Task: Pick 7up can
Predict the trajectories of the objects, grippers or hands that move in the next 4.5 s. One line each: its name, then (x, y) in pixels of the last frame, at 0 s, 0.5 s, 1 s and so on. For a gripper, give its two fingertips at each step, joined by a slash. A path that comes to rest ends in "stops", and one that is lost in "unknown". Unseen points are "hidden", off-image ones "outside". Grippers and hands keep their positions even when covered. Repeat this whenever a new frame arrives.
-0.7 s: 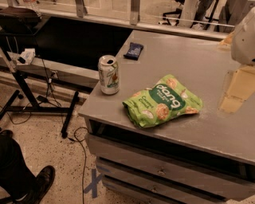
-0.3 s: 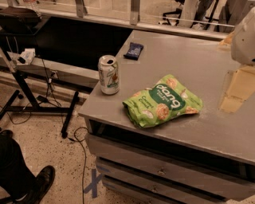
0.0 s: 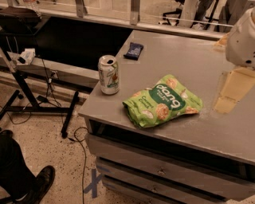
robot gripper with yellow fingers: (219, 114)/(214, 48) (179, 111)/(177, 51) (160, 109)/(160, 51) (150, 105)/(153, 50) (136, 101)/(143, 50) (120, 95)/(131, 50) (104, 90)/(120, 49) (101, 89)/(115, 56) (99, 83)/(109, 65) (102, 80)/(108, 69)

